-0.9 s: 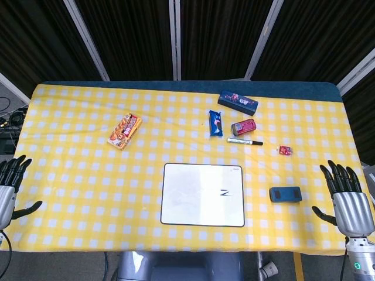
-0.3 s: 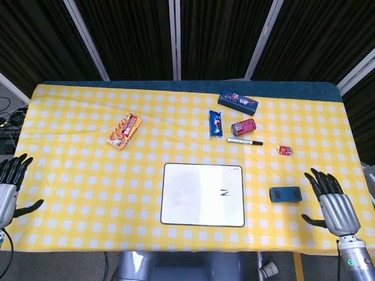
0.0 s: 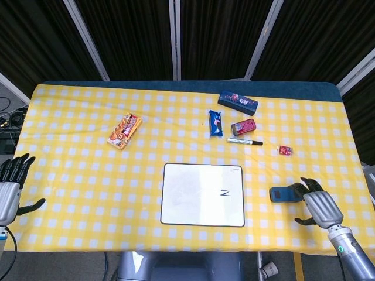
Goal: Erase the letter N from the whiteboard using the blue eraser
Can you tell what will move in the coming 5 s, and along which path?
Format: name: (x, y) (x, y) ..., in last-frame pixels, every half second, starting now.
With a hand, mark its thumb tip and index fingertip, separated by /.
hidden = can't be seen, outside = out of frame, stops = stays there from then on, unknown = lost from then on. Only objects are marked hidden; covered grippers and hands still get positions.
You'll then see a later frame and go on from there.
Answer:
blue eraser: (285, 194) (285, 194) (284, 195) (270, 191) (246, 184) (234, 188) (226, 200) (229, 197) (232, 192) (224, 215) (239, 189)
left robot hand: (45, 200)/(35, 157) (41, 200)/(30, 157) (40, 200)/(29, 157) (41, 199)/(30, 156) stops
right robot hand: (295, 219)/(288, 187) (288, 212)/(281, 183) (283, 207)/(278, 184) (269, 200)/(266, 180) (245, 193)/(240, 173) (233, 196)/(226, 176) (224, 209)/(217, 190) (225, 205)/(221, 186) (228, 200)/(226, 181) (221, 223)/(215, 204) (236, 198)/(233, 178)

